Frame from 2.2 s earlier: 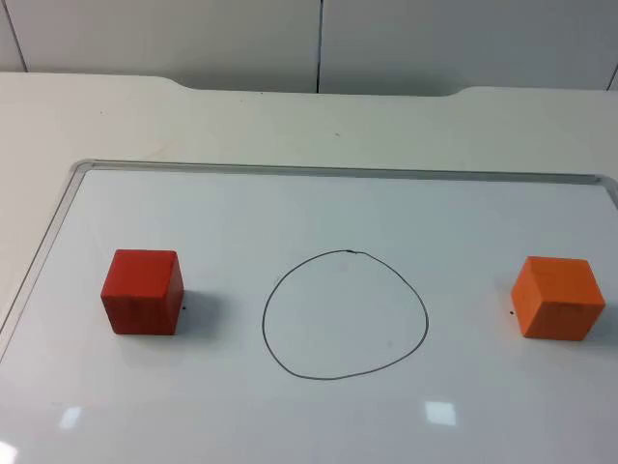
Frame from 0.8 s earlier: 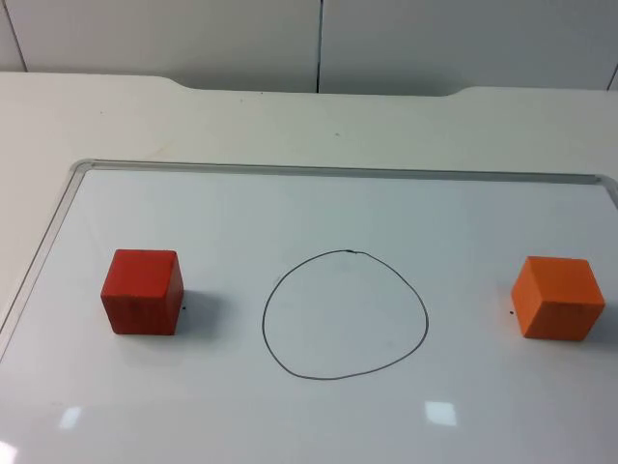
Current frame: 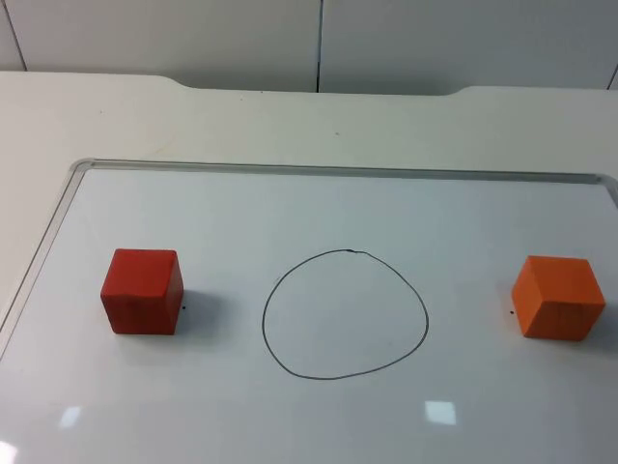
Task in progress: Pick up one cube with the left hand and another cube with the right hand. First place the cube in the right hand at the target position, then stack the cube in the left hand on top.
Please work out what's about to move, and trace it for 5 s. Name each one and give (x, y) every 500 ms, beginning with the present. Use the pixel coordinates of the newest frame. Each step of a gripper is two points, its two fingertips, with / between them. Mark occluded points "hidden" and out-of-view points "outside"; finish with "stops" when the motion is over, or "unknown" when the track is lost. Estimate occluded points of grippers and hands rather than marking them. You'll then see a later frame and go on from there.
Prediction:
red cube: (143, 292) (143, 292) (143, 292) (143, 292) (143, 292) (138, 286) (131, 279) (125, 271) hidden hidden hidden
orange cube: (558, 298) (558, 298) (558, 298) (558, 298) (558, 298) (558, 288) (559, 275) (559, 263) hidden hidden hidden
left gripper: outside (17, 136)/(0, 118) (112, 201)/(21, 188) (181, 265)/(51, 258) (210, 273)/(86, 275) (200, 276)/(89, 276) (182, 280)/(86, 276) (163, 283)/(83, 276) outside outside outside
right gripper: outside (571, 208)/(616, 215) (538, 228)/(616, 234) (516, 249)/(616, 255) (494, 287)/(613, 292) (498, 287)/(609, 291) (508, 277)/(605, 281) (517, 268)/(601, 270) outside outside outside

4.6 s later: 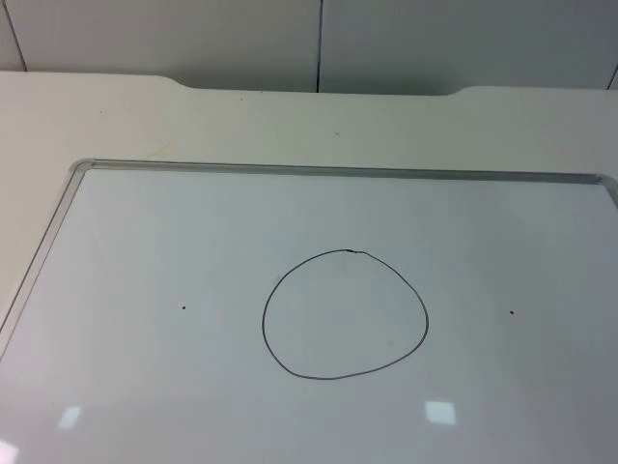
orange cube: hidden hidden hidden hidden (310, 196) (341, 265) (355, 296) stops
right gripper: outside outside outside outside (291, 214)/(337, 178) (321, 285)/(365, 246) (334, 318)/(377, 276) (330, 320)/(375, 276) (316, 333)/(392, 268) (282, 252)/(383, 179) outside

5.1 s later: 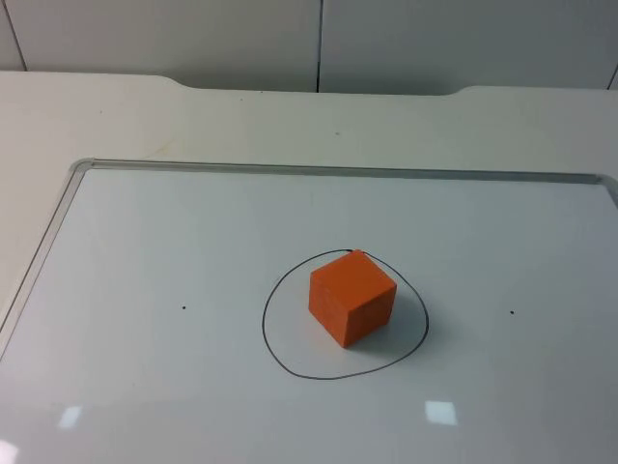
red cube: hidden hidden hidden hidden (278, 4) (328, 96) (358, 199) (358, 240) (353, 254) (351, 259) (355, 259)
left gripper: outside outside outside outside (311, 21)/(253, 0) (358, 119)/(304, 80) (385, 227)/(335, 177) (384, 268)/(335, 218) (379, 282)/(331, 232) (376, 288)/(329, 238) (387, 295)/(323, 234)

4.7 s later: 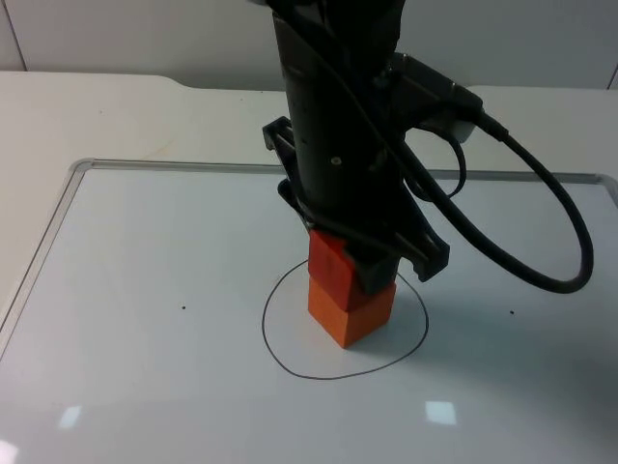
left gripper: (378, 289)/(330, 239) (393, 299)/(319, 231) (411, 266)/(315, 188) (424, 209)/(321, 130) outside outside outside outside outside outside outside

